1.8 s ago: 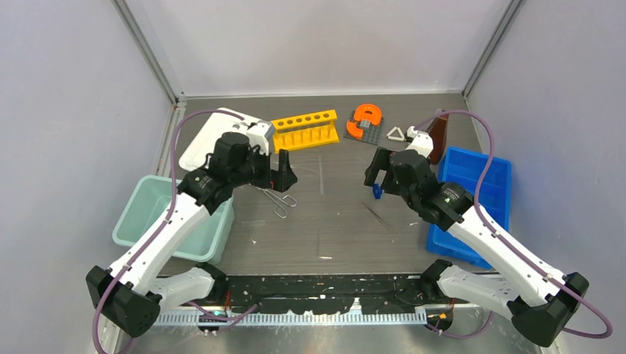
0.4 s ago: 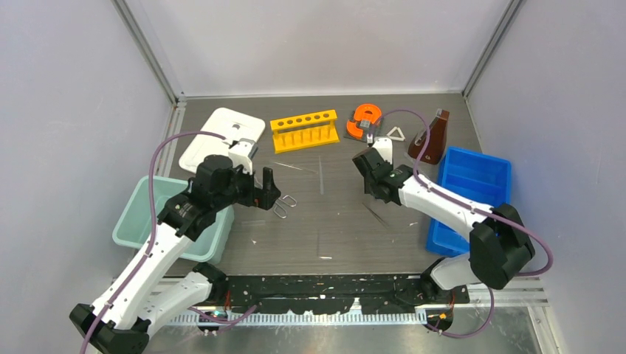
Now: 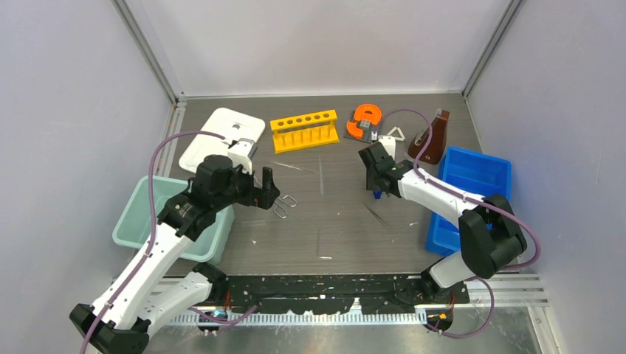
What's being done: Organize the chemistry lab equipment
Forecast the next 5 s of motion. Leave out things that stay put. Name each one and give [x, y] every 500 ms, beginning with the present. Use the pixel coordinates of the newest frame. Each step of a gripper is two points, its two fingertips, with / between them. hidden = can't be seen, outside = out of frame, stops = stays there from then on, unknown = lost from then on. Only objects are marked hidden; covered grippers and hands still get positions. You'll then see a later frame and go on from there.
clear graduated cylinder with blue base: [379, 184] [379, 184] [378, 184] [359, 157] [342, 130] [336, 110] [335, 111] [335, 111] [335, 112] [333, 117] [333, 119]
robot's right gripper: [374, 184]/[383, 184] [374, 186]/[381, 186] [380, 185]/[380, 185] [372, 162]/[372, 162] [351, 122]/[352, 122] [346, 103]/[346, 103] [346, 111]/[347, 111] [346, 108]/[346, 108] [347, 108]/[347, 108] [343, 116]/[343, 116] [340, 117]/[350, 124]

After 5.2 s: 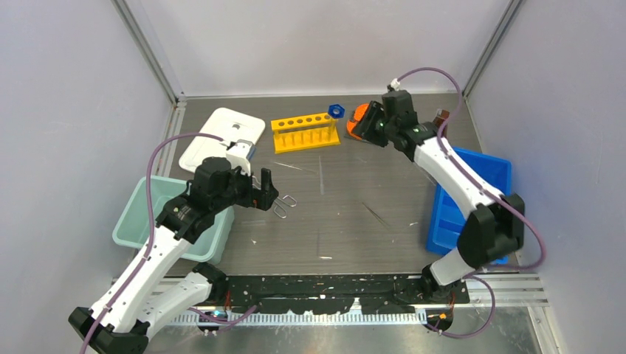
metal tweezers: [375, 213] [375, 213] [375, 213] [372, 215] [354, 211] [330, 210] [307, 214] [304, 214] [299, 205] hidden hidden
robot's left gripper: [250, 184]/[277, 192] [250, 185]/[278, 193] [251, 185]/[278, 193] [249, 184]/[277, 192] [249, 184]/[277, 192] [283, 186]/[300, 190] [306, 189]/[313, 189] [310, 191]/[310, 191] [302, 186]/[303, 186] [250, 159]/[251, 159] [178, 163]/[179, 163]
robot's right gripper: [353, 132]/[364, 137] [367, 206]/[377, 206] [367, 211]/[380, 211] [370, 214]/[374, 214] [358, 213]/[359, 213] [320, 203]/[320, 203] [305, 207]/[306, 207] [304, 206]/[305, 206] [313, 209]/[325, 207] [352, 205]/[375, 205] [359, 210]/[385, 209]

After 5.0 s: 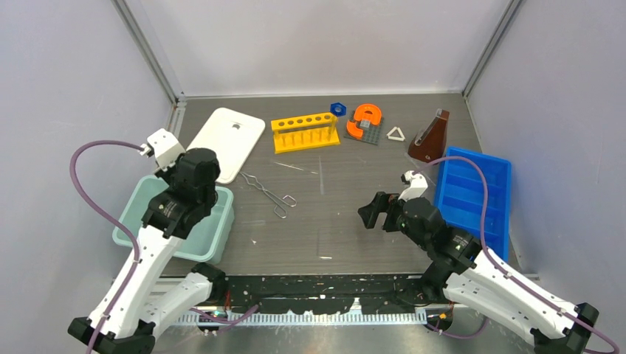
robot's left gripper: [176, 166]/[176, 165] [165, 196]/[166, 195] [170, 216]/[171, 214] [161, 223]/[169, 208] [164, 206]/[185, 180] [223, 179]/[243, 168] [256, 199]/[276, 202] [250, 199]/[272, 203] stops
robot's right gripper: [360, 210]/[385, 209] [361, 212]/[387, 211] [363, 213]/[389, 213] [364, 215]/[390, 215] [363, 210]/[388, 213] [353, 198]/[366, 200] [323, 180]/[332, 181] [319, 180]/[327, 181] [323, 184]/[327, 185] [334, 187]/[335, 187] [375, 173]/[376, 174]

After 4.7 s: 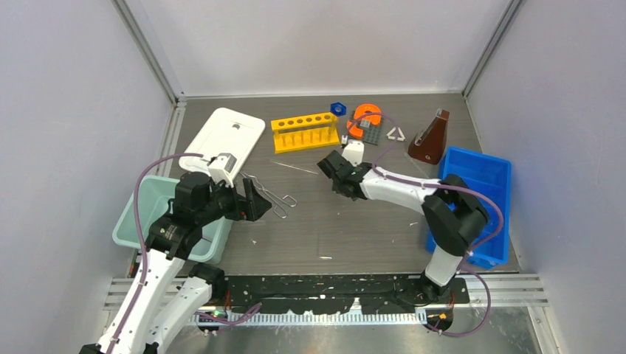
robot's right gripper: [344, 184]/[346, 184] [409, 170]/[410, 171] [464, 173]/[464, 174] [471, 168]/[471, 170] [470, 166]/[471, 170] [466, 160]/[470, 169] [434, 148]/[445, 152] [414, 159]/[420, 157] [415, 168]/[419, 166] stops

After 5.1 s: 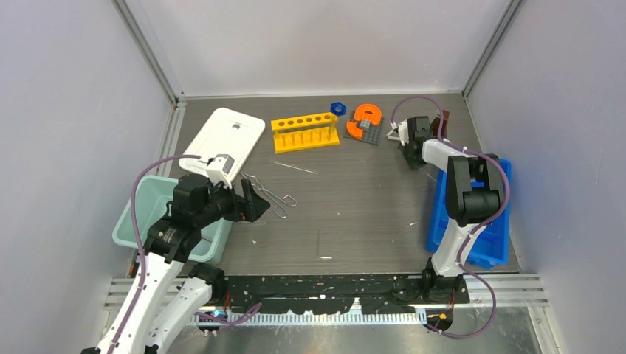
thin glass rod: [421, 169] [418, 170] [417, 170] hidden [462, 173] [462, 171] hidden hidden hidden hidden [466, 172]
robot's right gripper: [417, 167]/[419, 165] [409, 171]/[409, 171] [426, 157]/[426, 157] [471, 156]/[471, 156] [466, 162]/[466, 162] [460, 172]/[468, 168] [458, 163]/[467, 158] [457, 160]/[467, 158] [465, 177]/[474, 177] [474, 180]/[483, 180] [477, 172]/[487, 173]

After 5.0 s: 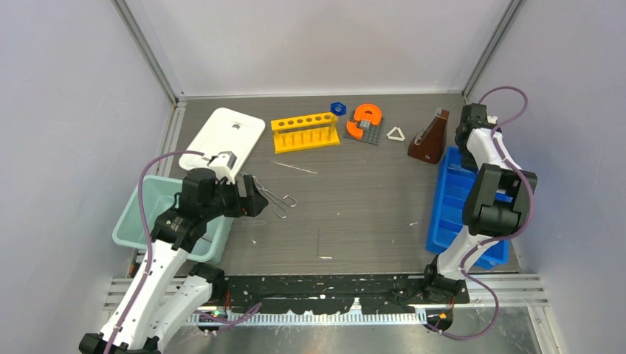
metal crucible tongs: [270, 195] [270, 195] [270, 195] [270, 195] [270, 195] [270, 195] [270, 195] [269, 194] [271, 183] [266, 177] [255, 176]
robot's left gripper: [243, 200]/[267, 200] [243, 202]/[266, 202] [242, 199]/[264, 194] [247, 183]/[263, 176] [252, 185]/[266, 178] [254, 190]/[267, 183] [257, 189]/[263, 186] [260, 189]/[265, 186] [260, 174]/[265, 171] [254, 168]/[259, 165] [240, 167]/[246, 164]
robot's right gripper: [477, 172]/[487, 173] [451, 155]/[461, 158] [393, 176]/[400, 177] [382, 180]/[389, 181] [385, 180]/[392, 181] stops

